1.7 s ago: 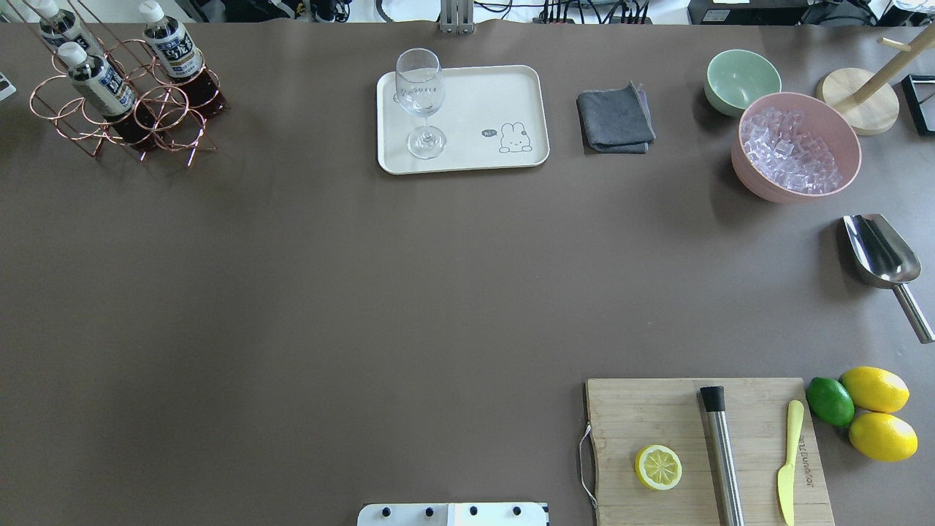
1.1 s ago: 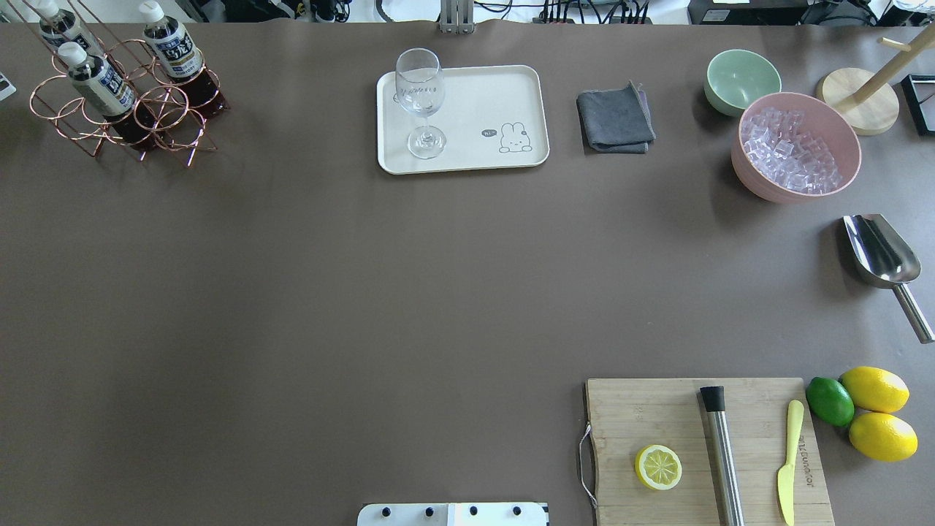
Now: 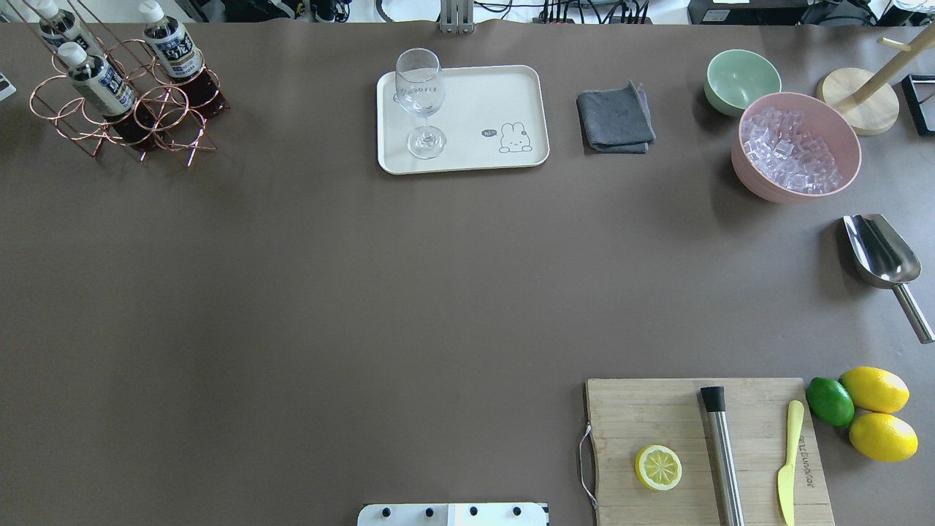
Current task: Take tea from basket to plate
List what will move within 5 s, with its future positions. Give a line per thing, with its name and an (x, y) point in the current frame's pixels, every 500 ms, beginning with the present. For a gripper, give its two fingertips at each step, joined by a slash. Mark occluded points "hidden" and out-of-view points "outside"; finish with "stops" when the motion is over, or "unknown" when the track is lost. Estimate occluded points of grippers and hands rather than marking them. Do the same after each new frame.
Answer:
copper wire basket: (123, 88) (123, 88) (123, 88) (123, 88) (123, 88) (123, 88) (123, 88) (118, 92) (110, 108) (133, 158) (216, 202)
tea bottle with white cap: (183, 61) (183, 61) (183, 61) (183, 61) (183, 61) (183, 61) (183, 61) (181, 65) (182, 81) (212, 128) (291, 161)
tea bottle with white cap: (108, 96) (108, 96) (108, 96) (108, 96) (108, 96) (108, 96) (108, 96) (104, 100) (96, 118) (124, 177) (210, 225)
tea bottle with white cap: (76, 48) (76, 48) (76, 48) (76, 48) (76, 48) (76, 48) (76, 48) (71, 48) (61, 59) (74, 117) (148, 169)
robot's left gripper: outside outside outside outside outside (8, 15)/outside (17, 20)/outside (37, 13)/(44, 1) (26, 3)/outside (15, 44)/(21, 27) (160, 134)/(163, 116)
robot's right gripper: outside outside (885, 179)/(923, 161) (774, 176)/(805, 154) (699, 184)/(725, 158) (691, 170)/(721, 145) (682, 172)/(714, 148) (678, 175)/(709, 151) stops

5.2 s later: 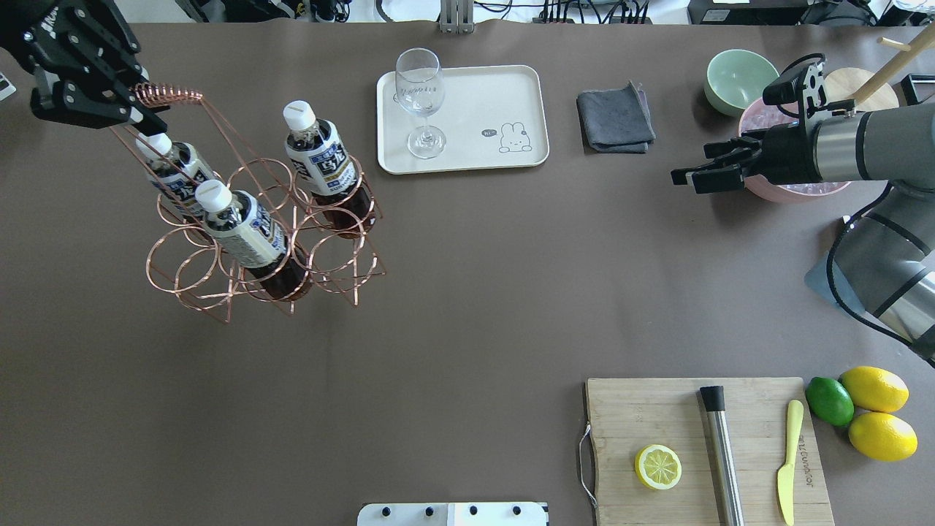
copper wire basket: (259, 218) (331, 252) (388, 294) (421, 304) (420, 308) (407, 310) stops
tea bottle with white cap: (330, 171) (405, 212) (460, 254) (486, 264) (486, 270) (473, 273) stops
tea bottle with white cap: (254, 241) (331, 279) (388, 318) (419, 328) (418, 331) (405, 332) stops
tea bottle with white cap: (188, 187) (266, 220) (333, 262) (365, 275) (365, 277) (351, 276) (350, 279) stops
robot's left gripper: (216, 152)/(219, 133) (317, 207)/(320, 188) (384, 263)/(386, 245) (405, 259)/(406, 241) (401, 259)/(402, 241) (399, 259)/(400, 242) (383, 261)/(385, 243) (371, 261)/(372, 244) stops
robot's right gripper: (680, 187)/(710, 162) (686, 194)/(714, 170) (684, 194)/(712, 167) (655, 208)/(680, 177) (573, 247)/(601, 211) (541, 258)/(573, 219) (505, 277)/(541, 236) (499, 271)/(531, 235) (469, 262)/(503, 229) (455, 269)/(490, 236) (453, 262)/(488, 231)

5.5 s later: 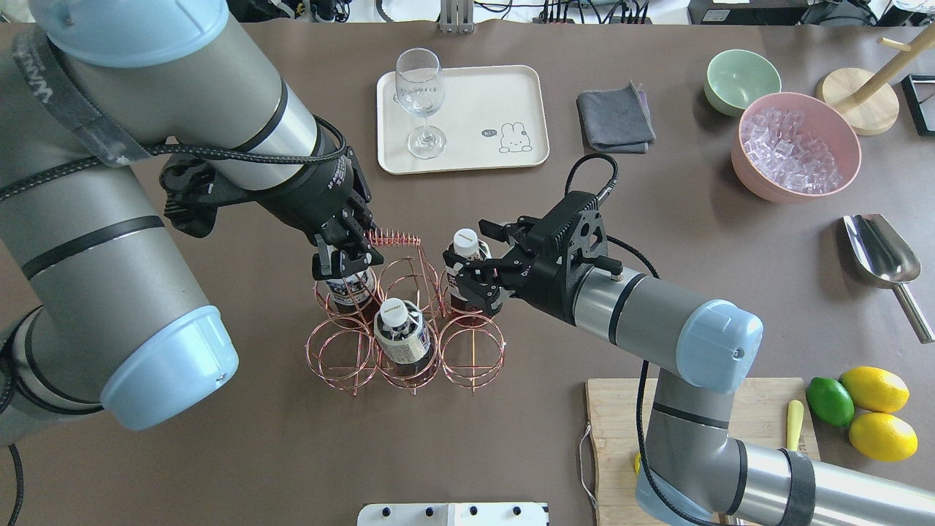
copper wire basket: (406, 314) (409, 312) (412, 311) (407, 301) (388, 272) (293, 194) (170, 115) (108, 85) (105, 92) (101, 84) (102, 83)
tea bottle with white cap: (467, 273) (466, 268) (481, 228) (508, 175) (544, 130) (562, 72) (541, 44) (515, 52) (504, 78) (504, 84) (491, 89)
tea bottle with white cap: (403, 338) (406, 334) (410, 332) (404, 322) (382, 293) (285, 215) (156, 132) (85, 96) (81, 99) (77, 89) (73, 95)
tea bottle with white cap: (351, 285) (350, 285) (350, 286) (344, 276) (324, 246) (227, 161) (104, 72) (45, 39) (47, 48) (44, 35) (47, 34)
robot's left gripper: (376, 266)/(378, 248) (376, 265)/(377, 247) (376, 264)/(377, 247) (375, 264)/(376, 247) (342, 220)/(342, 203) (186, 108)/(188, 91) (54, 31)/(58, 16) outside outside outside outside
robot's right gripper: (446, 253)/(473, 231) (449, 230)/(466, 216) (484, 147)/(502, 134) (532, 72)/(551, 62) (566, 35)/(585, 27) outside outside (501, 12)/(520, 8) (502, 31)/(521, 27) (506, 33)/(525, 28) (498, 37)/(546, 27)

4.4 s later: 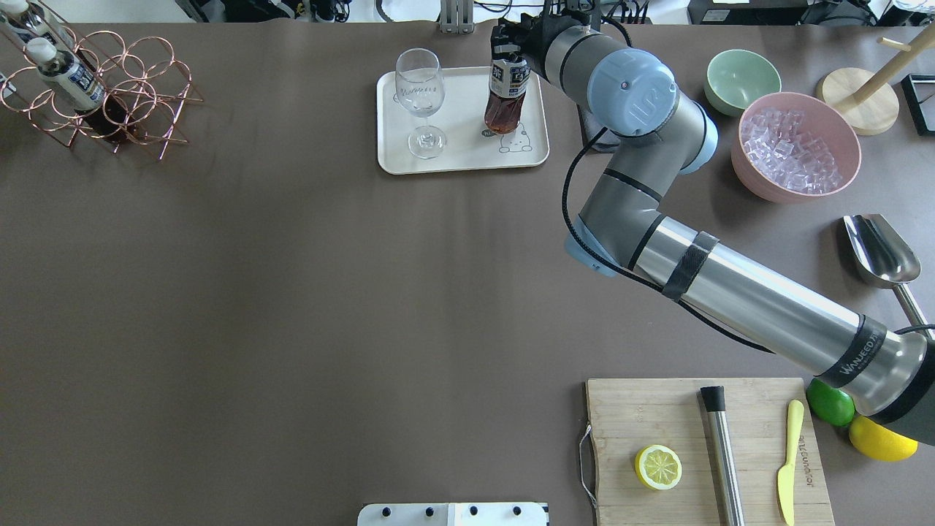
robot's right gripper: (506, 32)/(524, 28) (500, 36)/(541, 27) (498, 39)/(551, 28) (501, 40)/(555, 29) (558, 36)/(609, 25) (691, 96)/(731, 89) (812, 163)/(848, 161) (884, 207)/(929, 208) outside outside outside

